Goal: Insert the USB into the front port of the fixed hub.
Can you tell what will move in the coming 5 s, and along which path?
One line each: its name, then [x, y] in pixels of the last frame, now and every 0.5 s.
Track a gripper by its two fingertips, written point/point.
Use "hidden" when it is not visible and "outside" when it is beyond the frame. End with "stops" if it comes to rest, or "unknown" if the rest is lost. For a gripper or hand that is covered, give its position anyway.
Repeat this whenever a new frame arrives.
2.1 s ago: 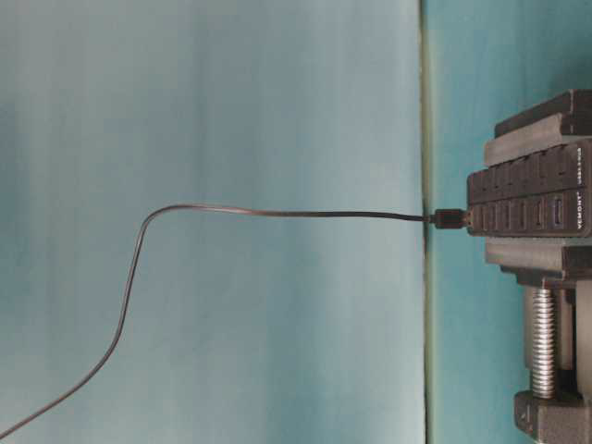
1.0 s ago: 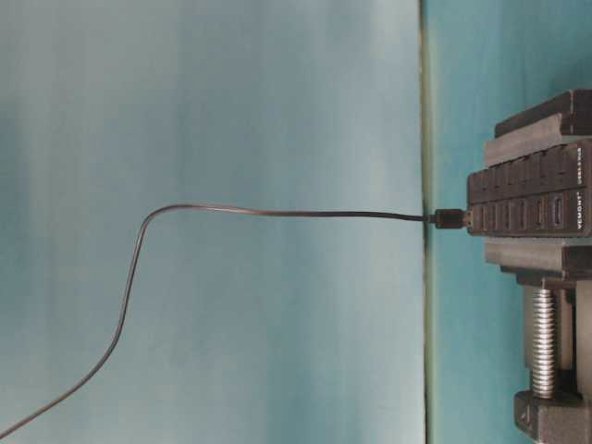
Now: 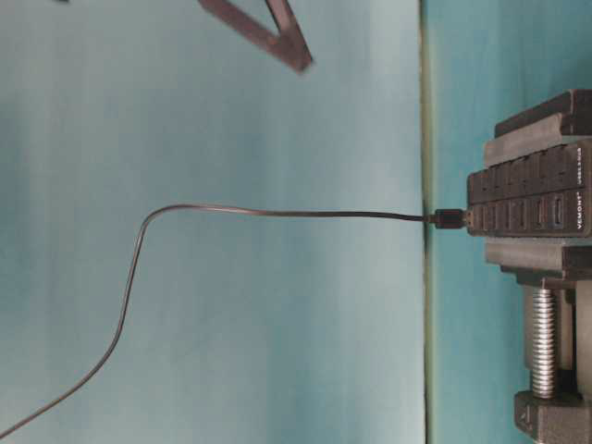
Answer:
black USB plug: [451, 219] [451, 219] [451, 219] [451, 219] [451, 219] [451, 219] [451, 219] [451, 219] [451, 219] [451, 220] [430, 225]
robot's right gripper: [300, 63]/[300, 63] [359, 130]/[359, 130] [388, 182]/[388, 182] [404, 186]/[404, 186] [416, 195]/[405, 189] [436, 226]/[407, 207] [436, 243]/[407, 222] [441, 239]/[416, 222] [430, 237]/[424, 233] [430, 236]/[426, 233] [417, 237]/[413, 235]

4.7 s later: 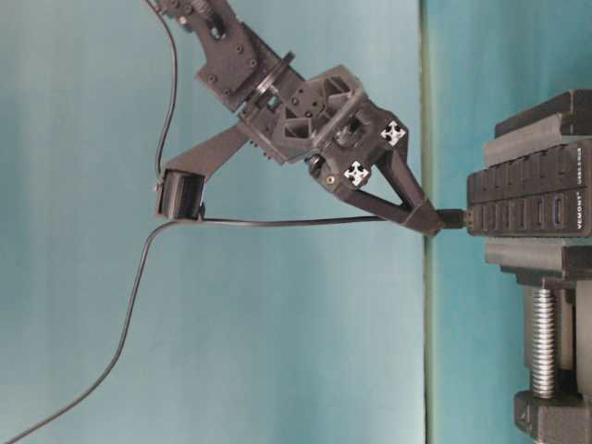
black USB plug: [451, 219] [416, 228] [419, 216] [421, 204] [428, 196] [456, 205] [484, 214] [507, 218] [519, 215] [524, 213] [532, 214]
robot's right gripper: [430, 234]/[426, 232] [392, 245]/[389, 242] [342, 238]/[340, 237] [350, 212]/[349, 210] [391, 215]/[389, 214] [442, 230]/[440, 228] [464, 239]/[460, 237] [468, 241]/[465, 239] [484, 239]/[480, 238] [492, 236]/[488, 235] [504, 237]/[500, 235]

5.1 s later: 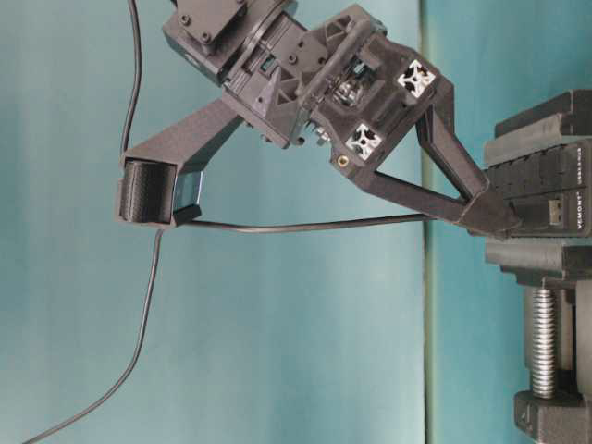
robot's right gripper: [504, 237]/[500, 235] [520, 235]/[515, 234] [524, 230]/[520, 228] [529, 228]/[524, 226] [545, 211]/[540, 209] [545, 216]/[540, 214] [548, 220]/[537, 215] [570, 233]/[531, 219] [554, 238]/[517, 222] [545, 239]/[510, 222] [514, 224]/[485, 210]

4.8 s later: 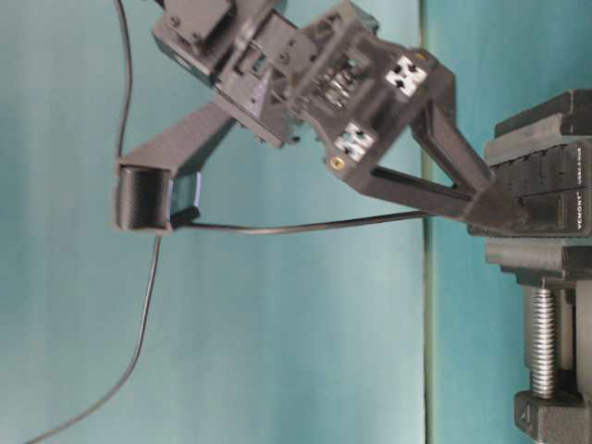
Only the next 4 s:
robot's right gripper: [525, 240]/[494, 223] [495, 211]/[470, 199] [469, 196]/[448, 188] [465, 180]/[445, 174] [460, 187]/[441, 181] [463, 185]/[444, 179] [461, 186]/[443, 179] [457, 187]/[440, 180] [462, 181]/[444, 176]

